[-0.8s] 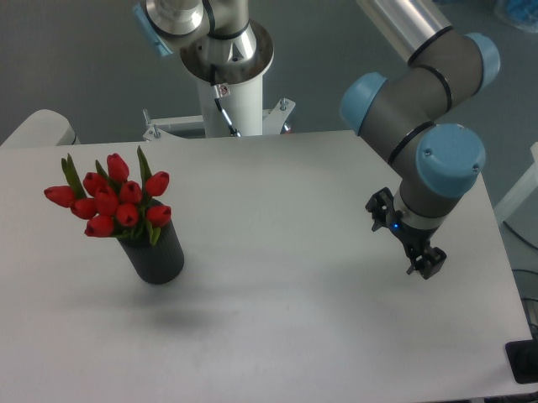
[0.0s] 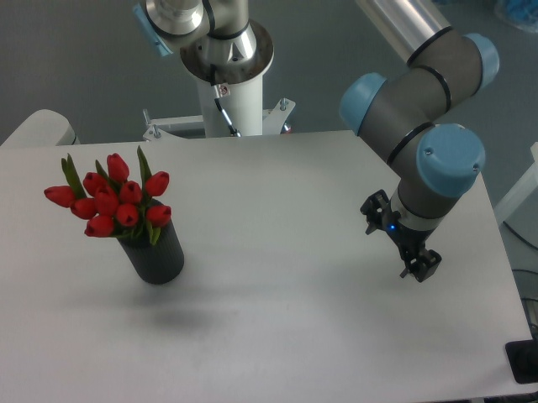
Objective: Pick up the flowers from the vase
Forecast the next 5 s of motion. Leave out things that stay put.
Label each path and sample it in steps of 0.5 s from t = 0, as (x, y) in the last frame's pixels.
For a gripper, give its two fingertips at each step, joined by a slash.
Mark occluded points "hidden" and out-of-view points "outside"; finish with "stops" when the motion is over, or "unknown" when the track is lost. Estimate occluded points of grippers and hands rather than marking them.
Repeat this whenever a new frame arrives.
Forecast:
red tulip bouquet: (118, 204) (118, 204) (118, 204) (118, 204) (118, 204) (118, 204) (118, 204) (117, 204) (115, 200) (112, 196) (112, 192)
gripper: (404, 272)/(371, 232) (367, 280)/(333, 241) (327, 242)/(295, 204) (270, 220)/(238, 182) (218, 215)/(188, 174) (185, 220)/(159, 176) (160, 232)/(138, 187) (137, 233)/(118, 187) (126, 233)/(109, 187) (111, 216)/(110, 214) (116, 216)/(116, 216)

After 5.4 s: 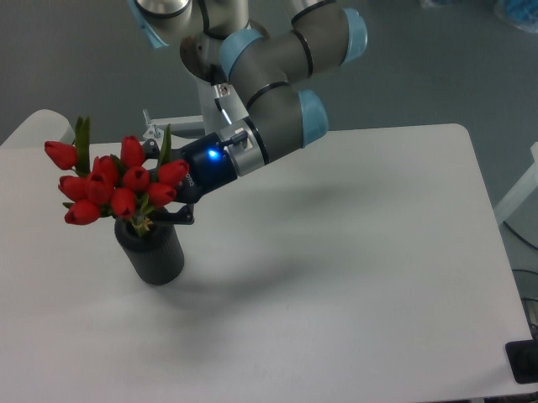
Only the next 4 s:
red tulip bouquet: (118, 186) (126, 176) (150, 168) (173, 160) (220, 199) (266, 238) (300, 266) (318, 270) (330, 265)
gripper: (112, 211)/(112, 211) (117, 202)/(117, 202) (132, 190)/(131, 189) (157, 194)/(157, 193) (218, 244)/(218, 244) (277, 254)/(277, 254) (316, 260)/(316, 260) (329, 263)/(328, 262) (358, 260)/(357, 259)

